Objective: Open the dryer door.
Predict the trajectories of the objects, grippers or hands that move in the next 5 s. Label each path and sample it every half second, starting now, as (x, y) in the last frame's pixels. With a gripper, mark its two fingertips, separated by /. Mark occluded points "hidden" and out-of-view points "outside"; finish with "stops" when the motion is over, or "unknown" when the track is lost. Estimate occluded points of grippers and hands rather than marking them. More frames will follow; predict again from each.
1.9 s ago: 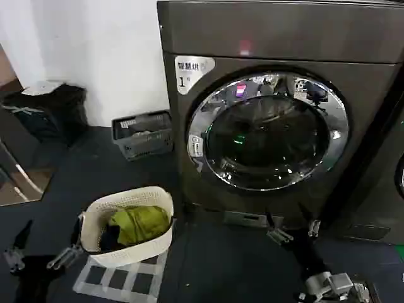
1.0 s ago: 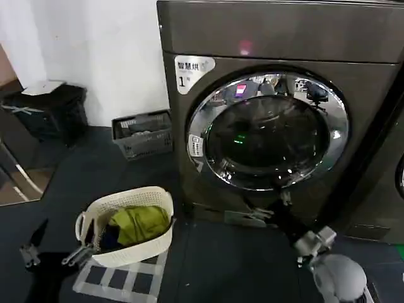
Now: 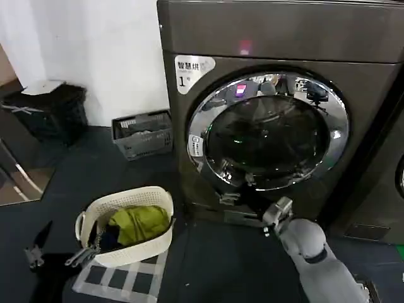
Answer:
round glass dryer door with chrome rim: (268, 132) (268, 132) (268, 132) (268, 132) (268, 132) (267, 133) (267, 137) (267, 142) (268, 147) (271, 152) (275, 159)
left gripper: (52, 221)/(97, 220) (52, 221)/(97, 221) (52, 222)/(98, 222) (53, 222)/(98, 222) (53, 222)/(97, 221) (51, 221)/(97, 220) (52, 219)/(97, 219) (48, 210)/(92, 210) (49, 194)/(91, 195) (72, 171)/(105, 176) (96, 151)/(121, 161)
right gripper: (211, 184)/(235, 167) (204, 179)/(227, 161) (198, 174)/(221, 157) (191, 169)/(213, 153) (186, 166)/(207, 151) (182, 168)/(204, 152) (181, 179)/(202, 157) (187, 196)/(204, 169) (196, 214)/(208, 183) (207, 234)/(214, 197) (217, 248)/(220, 208)

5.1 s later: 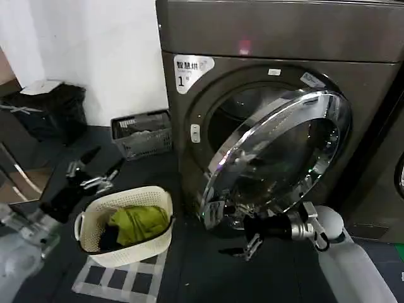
round glass dryer door with chrome rim: (276, 160) (277, 163) (278, 166) (279, 167) (279, 167) (280, 169) (286, 176) (306, 190) (342, 205) (377, 209) (392, 209)
left gripper: (100, 147)/(124, 158) (129, 145)/(150, 158) (158, 143)/(175, 158) (183, 145)/(199, 162) (206, 150)/(222, 170) (228, 156)/(243, 179) (247, 167)/(258, 193) (268, 184)/(278, 213) (296, 197)/(308, 230) (330, 210)/(345, 246) (356, 209)/(375, 246)
right gripper: (218, 251)/(222, 210) (224, 258)/(227, 215) (229, 264)/(233, 220) (253, 259)/(260, 218) (288, 245)/(301, 211) (328, 229)/(347, 201) (376, 208)/(399, 186) outside outside outside outside

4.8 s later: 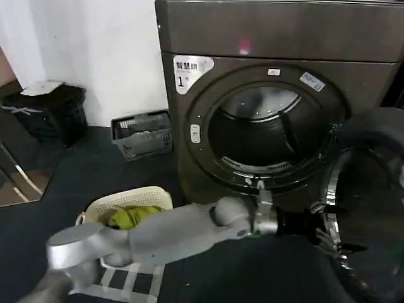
round glass dryer door with chrome rim: (390, 209) (395, 208) (399, 207) stops
left gripper: (349, 211)/(367, 248) (365, 205)/(386, 242) (375, 199)/(396, 234) (358, 194)/(375, 223) (355, 194)/(372, 225) (361, 186)/(380, 220) (375, 178)/(393, 218) (380, 171)/(398, 215) (339, 167)/(364, 207) (283, 166)/(304, 201) (227, 158)/(237, 192)

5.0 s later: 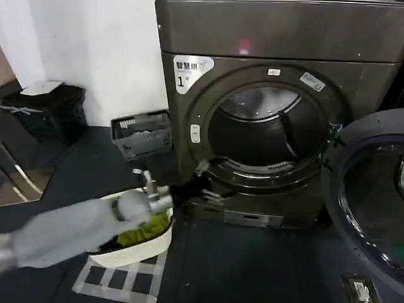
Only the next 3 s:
left gripper: (227, 158)/(237, 192) (189, 172)/(195, 202) (151, 184)/(155, 213) (116, 192)/(118, 222) (97, 196)/(96, 224) (90, 197)/(89, 225) (85, 198)/(84, 227)

